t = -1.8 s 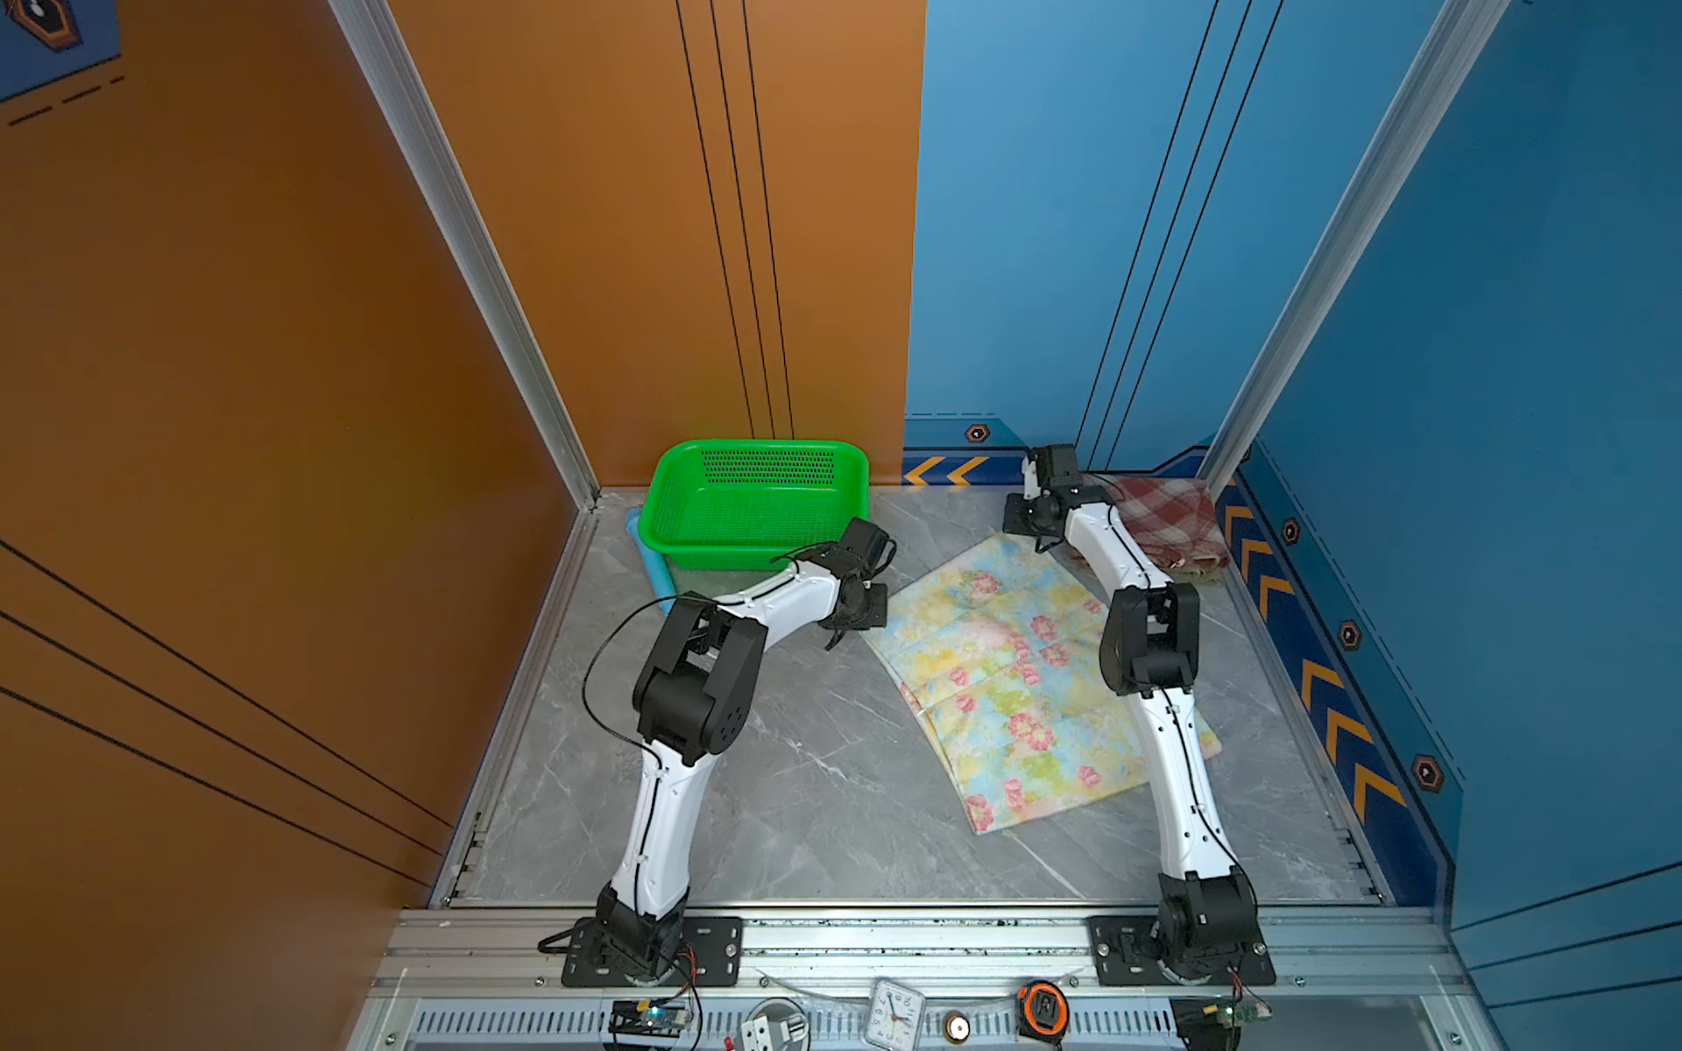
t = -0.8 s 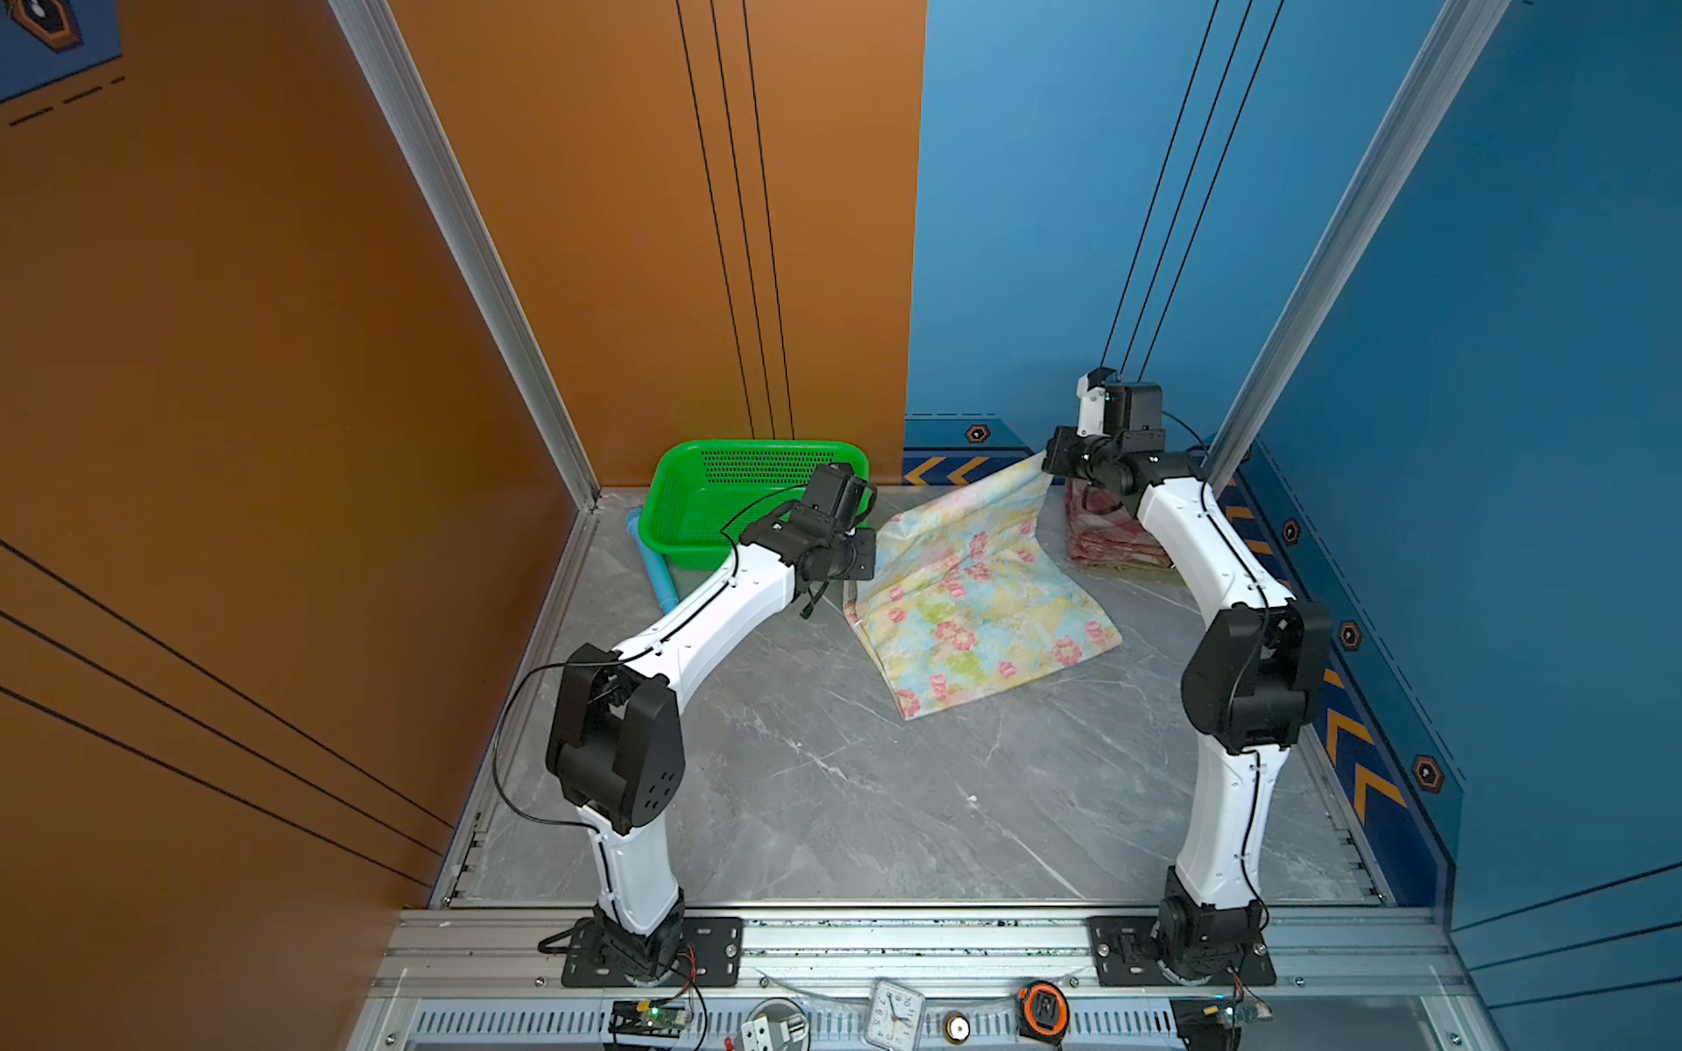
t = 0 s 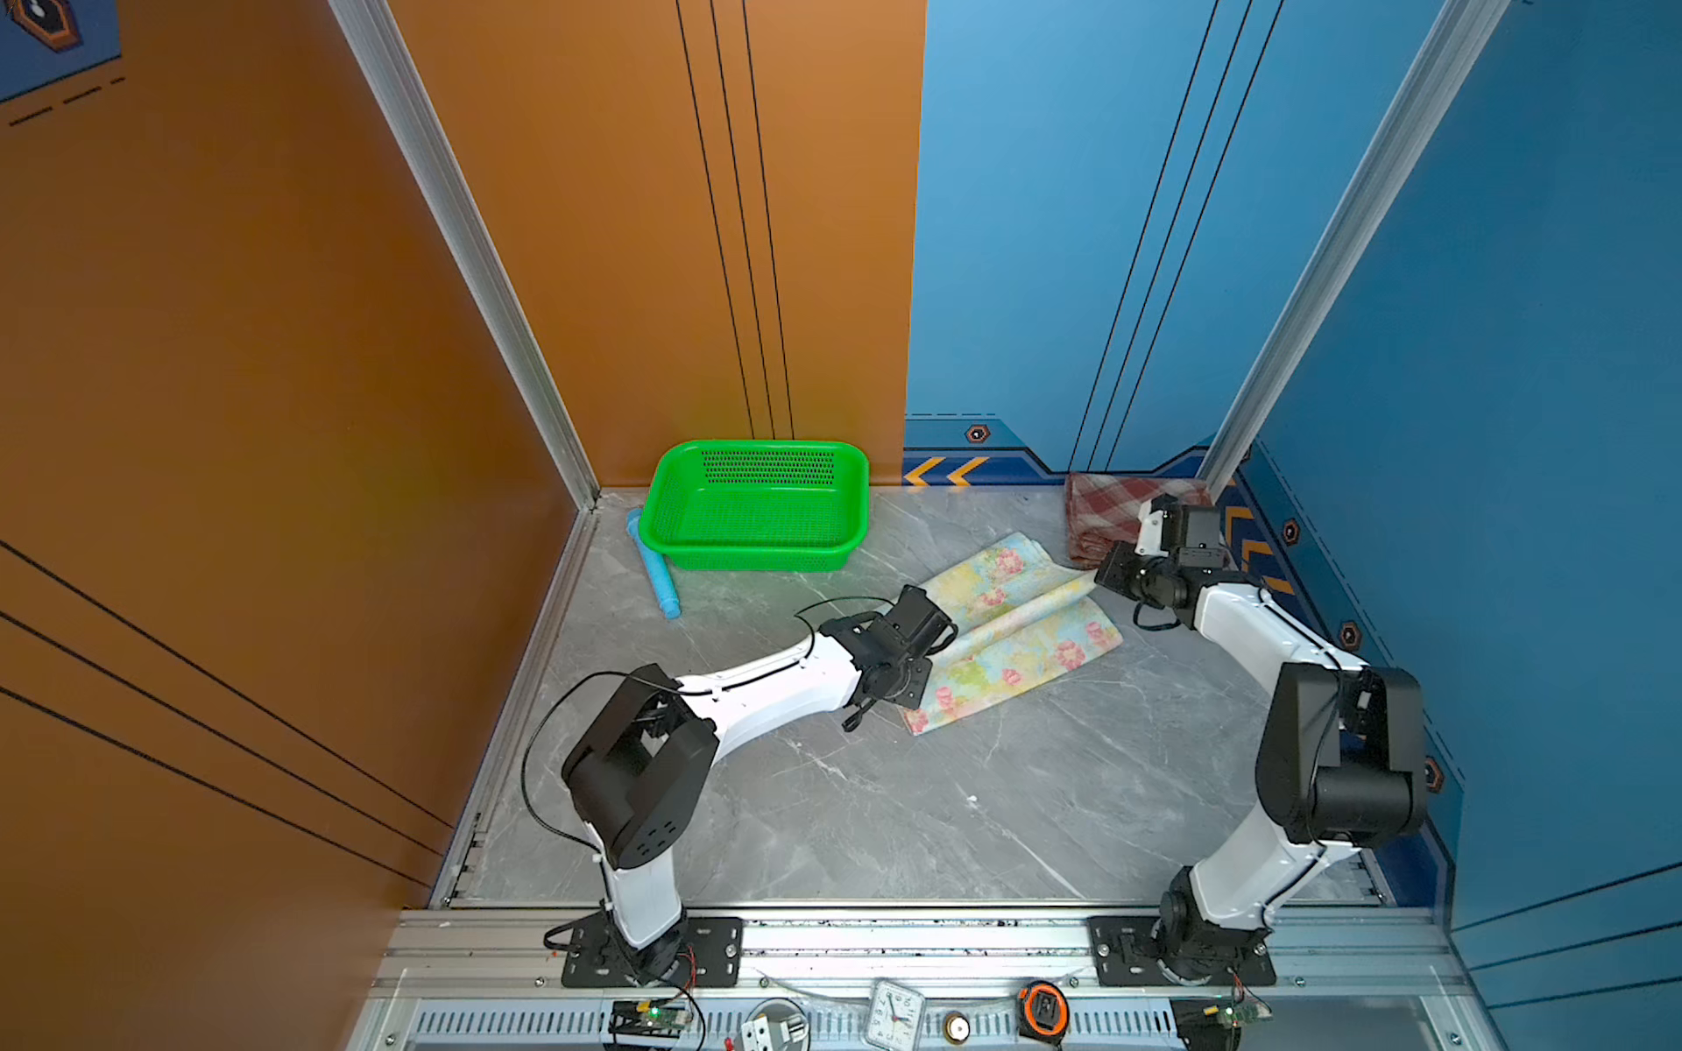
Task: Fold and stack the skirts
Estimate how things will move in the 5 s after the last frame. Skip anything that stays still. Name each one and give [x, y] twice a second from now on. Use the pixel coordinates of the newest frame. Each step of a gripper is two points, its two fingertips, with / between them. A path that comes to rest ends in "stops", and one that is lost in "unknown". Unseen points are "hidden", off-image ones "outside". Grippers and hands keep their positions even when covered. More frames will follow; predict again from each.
robot's left gripper: [898, 676]/[898, 676] [905, 703]/[910, 706] [887, 699]/[925, 710] [897, 725]/[929, 734] [888, 707]/[926, 715] [885, 727]/[917, 734] [906, 733]/[907, 733] [907, 732]/[907, 732] [913, 711]/[913, 711] [929, 707]/[929, 707] [930, 752]/[930, 752]
robot's right gripper: [1103, 565]/[1103, 565] [1102, 605]/[1118, 614] [1105, 611]/[1138, 635] [1092, 614]/[1121, 635] [1091, 622]/[1106, 632] [1092, 624]/[1107, 633] [1092, 623]/[1112, 635] [1097, 630]/[1108, 638] [1098, 607]/[1099, 608] [1109, 589]/[1109, 589] [1106, 636]/[1107, 636]

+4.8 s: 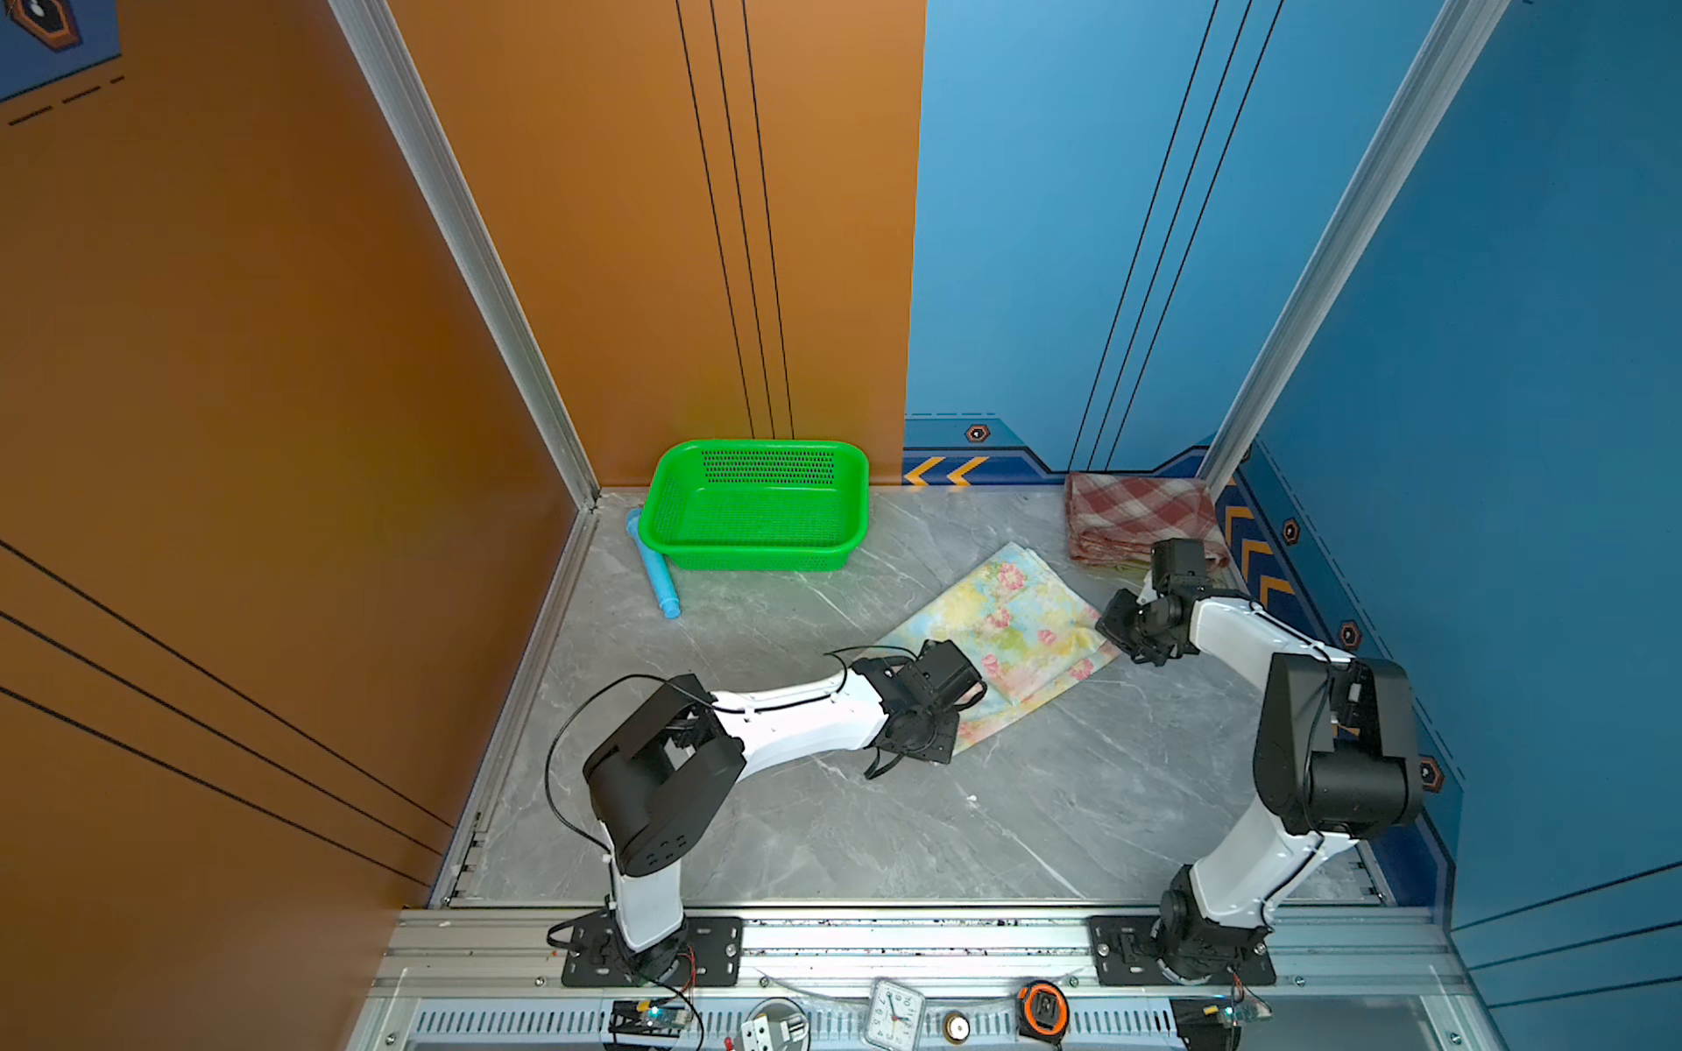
pastel floral skirt: [999, 646] [1000, 650] [1001, 654] [1002, 658] [1004, 662] [1004, 662] [1004, 664] [1004, 667] [970, 681] stops
robot's left gripper: [930, 742]/[930, 742] [926, 730]/[927, 730] [938, 728]/[938, 728] [932, 764]/[968, 778] [927, 736]/[970, 753] [956, 763]/[987, 776] [963, 759]/[1000, 774] [908, 699]/[950, 701] [848, 741]/[890, 731] [815, 736]/[857, 723] [824, 730]/[865, 719]
robot's right gripper: [1107, 632]/[1108, 633] [1109, 610]/[1110, 610] [1121, 600]/[1122, 600] [1106, 622]/[1138, 645] [1101, 630]/[1139, 660] [1096, 636]/[1125, 661] [1098, 635]/[1124, 659] [1105, 650]/[1106, 651] [1082, 690]/[1083, 690] [1057, 686]/[1102, 714] [1042, 656]/[1091, 676]

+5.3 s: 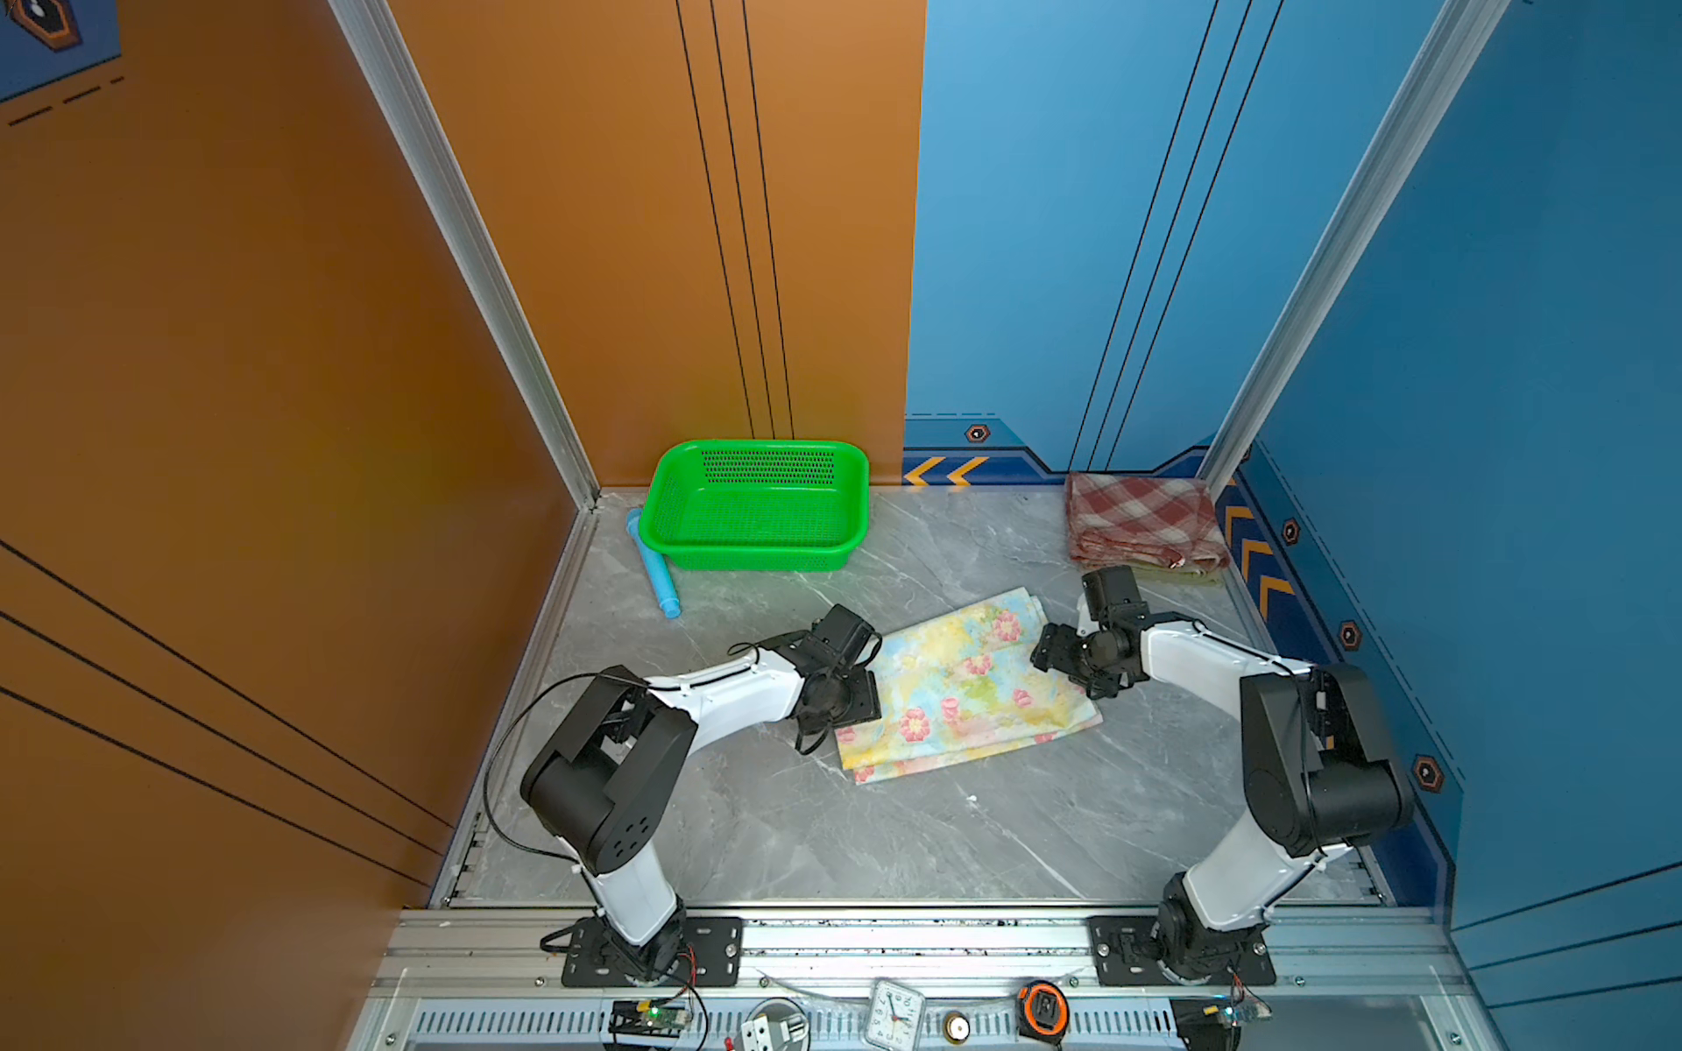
pastel floral skirt: [962, 688] [972, 683] [934, 686] [906, 679] stops
robot's left gripper: [835, 719]/[875, 710] [870, 704]/[870, 704] [827, 690]/[828, 690] [810, 644]/[811, 645] [884, 647]/[885, 648] [928, 684]/[929, 685] [930, 665]/[931, 666] [931, 648]/[953, 660] [925, 626]/[966, 643] [910, 677]/[941, 690] [923, 691]/[939, 697]
robot's right gripper: [1033, 658]/[1076, 676] [1024, 658]/[1064, 675] [1008, 668]/[1049, 686] [997, 656]/[1019, 667] [970, 669]/[971, 670] [969, 668]/[970, 669] [965, 667]/[970, 673] [968, 661]/[976, 674] [980, 663]/[988, 676] [984, 675]/[994, 687] [966, 678]/[975, 688]

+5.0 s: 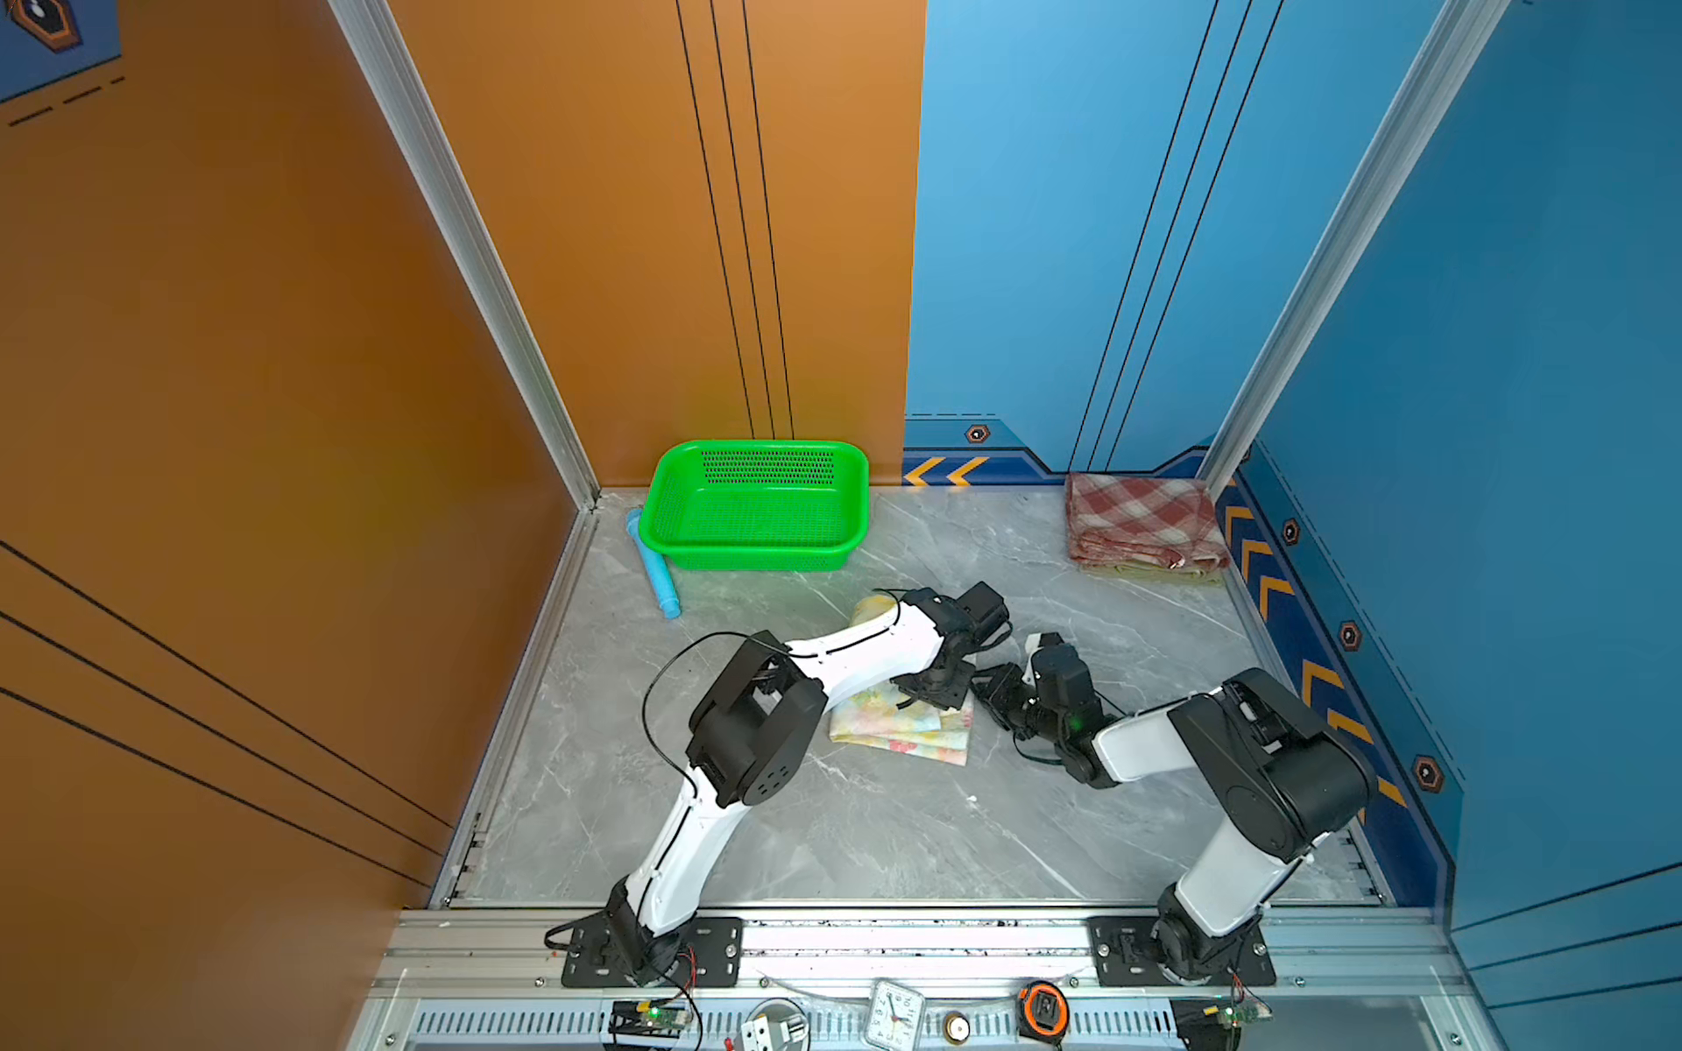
pastel floral skirt: [904, 686] [896, 678] [892, 677] [886, 675] [885, 675] [883, 675] stops
robot's left gripper: [923, 691]/[939, 697] [935, 687]/[935, 687] [946, 669]/[946, 669] [939, 675]/[954, 679] [936, 675]/[950, 679] [917, 672]/[940, 679] [910, 668]/[932, 675] [914, 683]/[914, 683] [919, 658]/[919, 658] [931, 665]/[931, 665] [889, 671]/[914, 678]
robot's right gripper: [966, 678]/[975, 688] [961, 682]/[963, 686] [956, 683]/[959, 687] [951, 684]/[954, 688] [951, 683]/[953, 687] stops

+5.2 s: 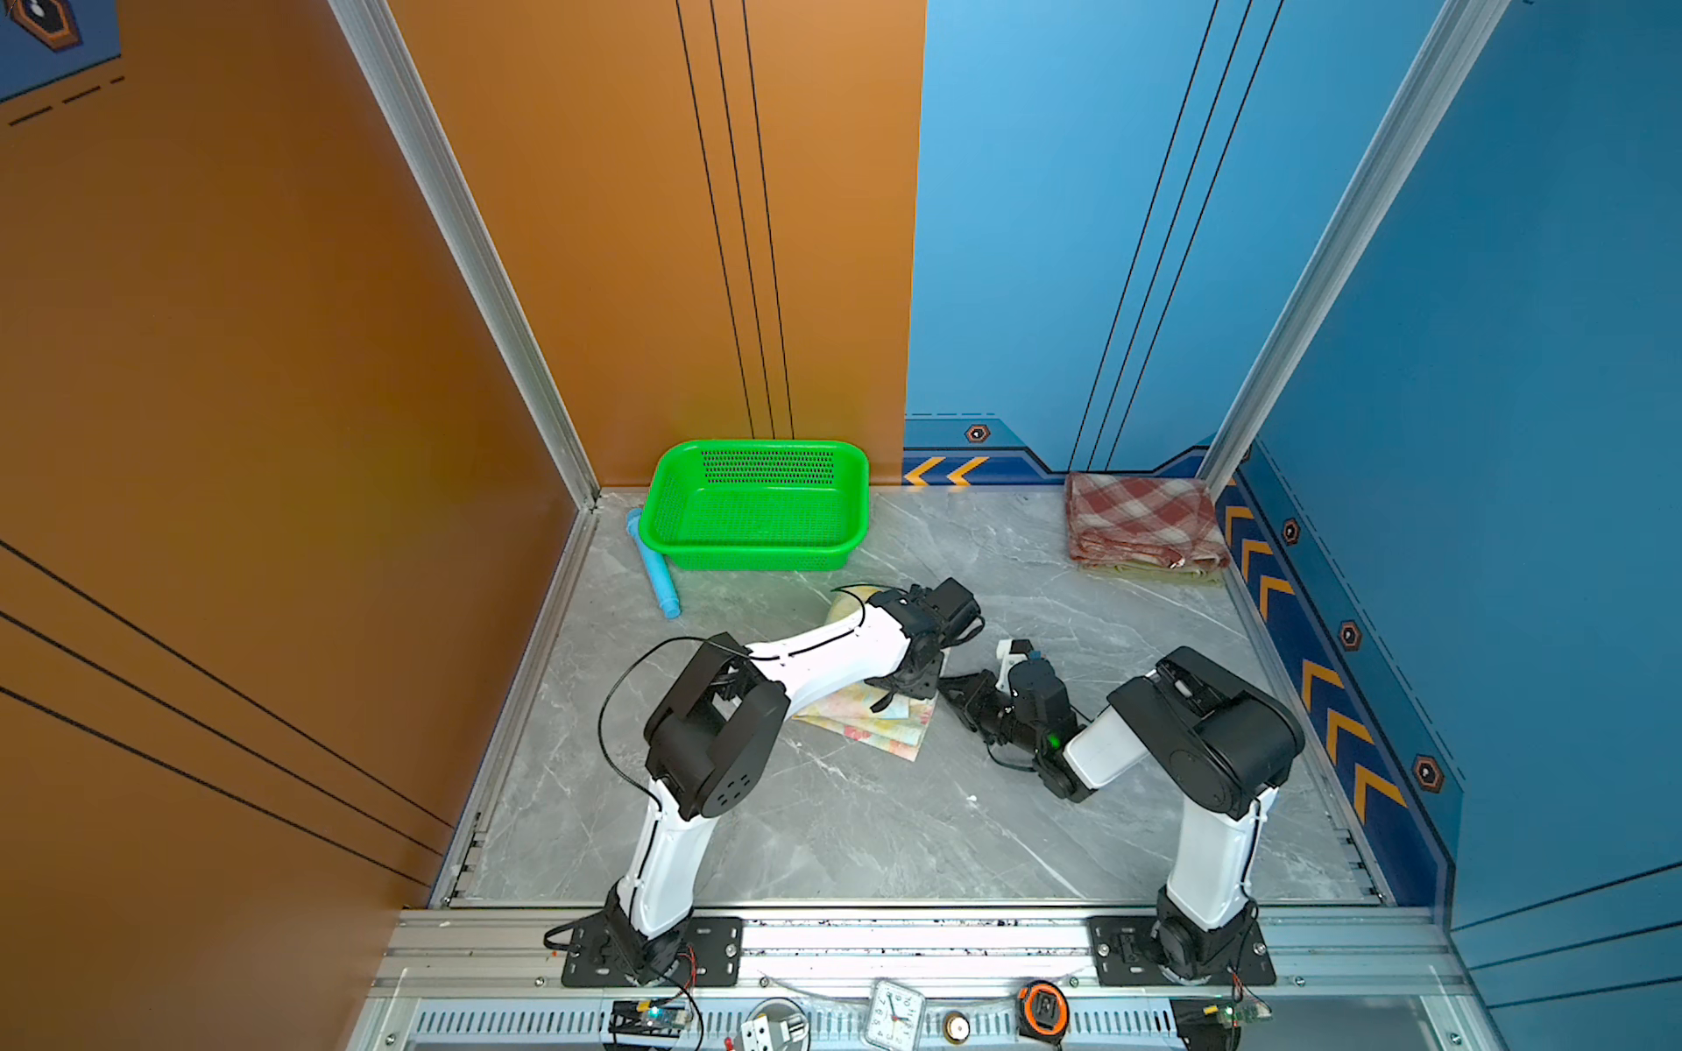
robot's left gripper: [886, 675]/[910, 682] [890, 685]/[913, 692] [903, 688]/[903, 688] [921, 655]/[921, 655] [924, 671]/[924, 671] [922, 675]/[922, 675] [917, 672]/[921, 672] [912, 671]/[930, 670] [915, 671]/[915, 671] [908, 670]/[908, 670] [897, 662]/[897, 662]

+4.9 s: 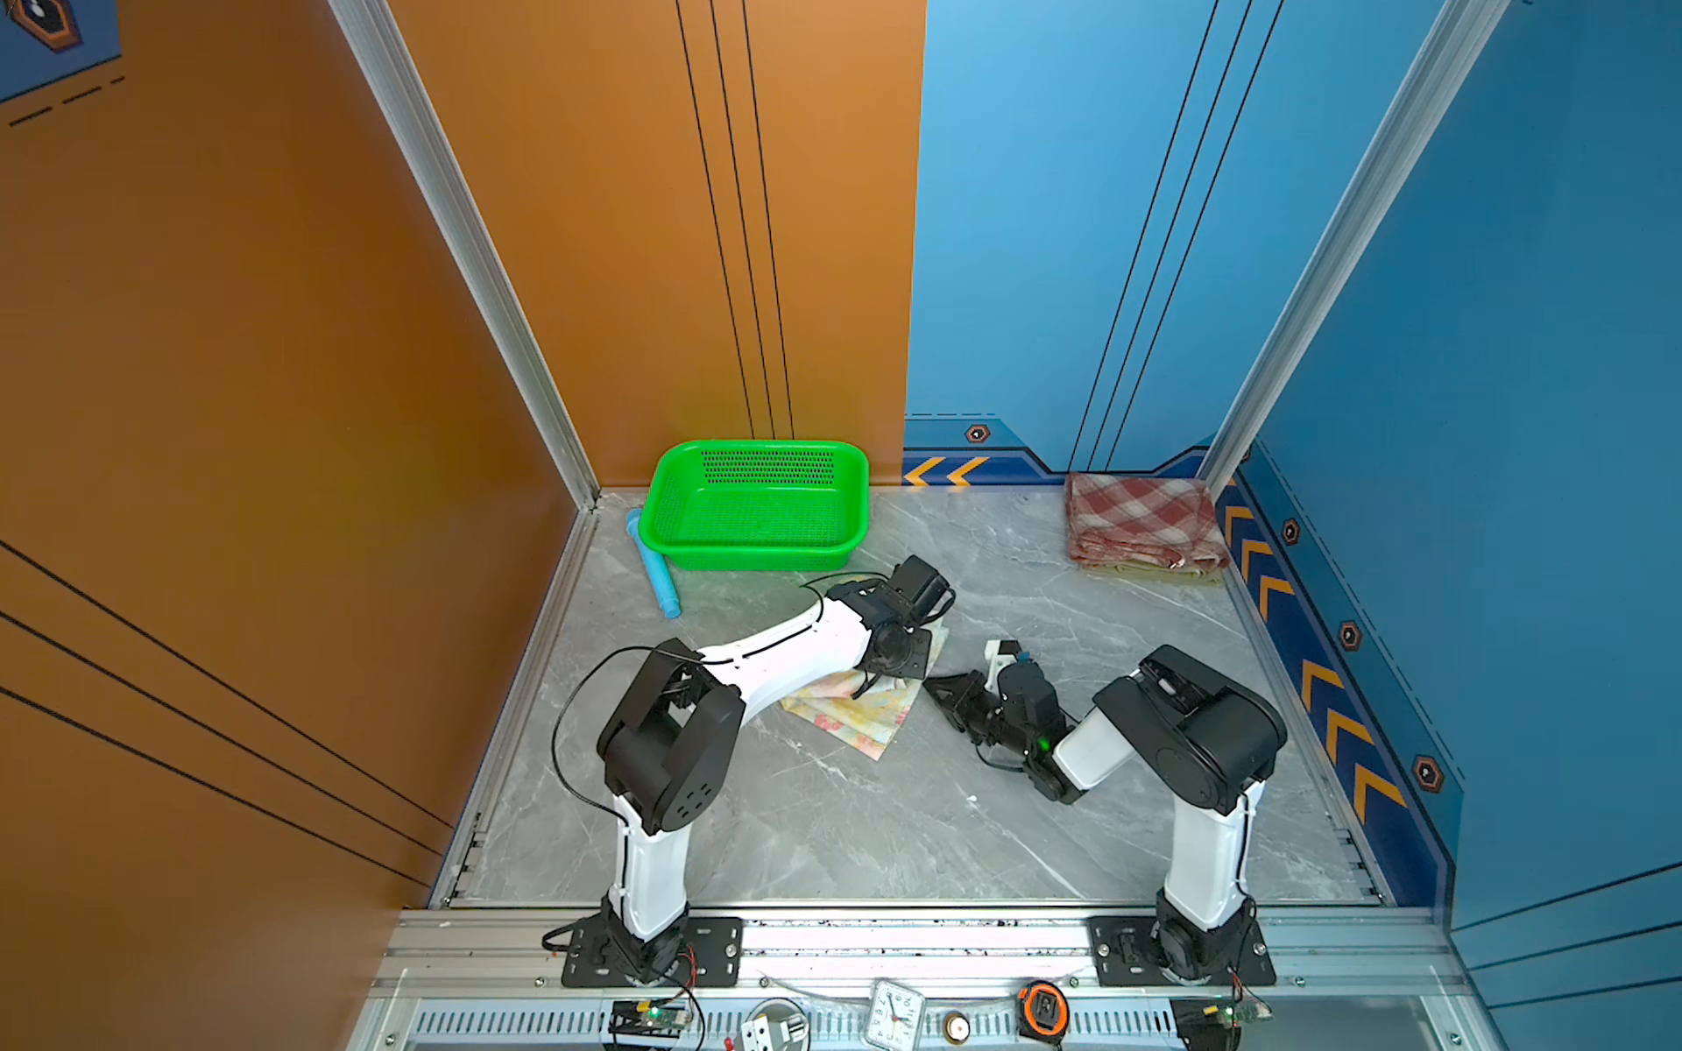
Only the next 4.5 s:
pastel floral skirt: [862, 670] [867, 683] [875, 689] [883, 694] [898, 702] [917, 712] [917, 712] [906, 701] [885, 699] [870, 707]
robot's left gripper: [899, 659]/[899, 659] [906, 690]/[906, 690] [899, 699]/[899, 699] [902, 692]/[902, 692] [901, 688]/[901, 688] [899, 691]/[899, 691] [900, 691]/[900, 691] [905, 695]/[905, 695] [916, 713]/[916, 713] [921, 742]/[921, 742]
robot's right gripper: [926, 685]/[929, 689] [919, 678]/[921, 682] [921, 679]/[926, 689] [937, 693]/[944, 703] [952, 710]/[963, 719] [975, 731]/[990, 740] [972, 731]/[986, 741] [956, 719]/[958, 721] [937, 705]/[940, 708] [934, 692]/[941, 699]

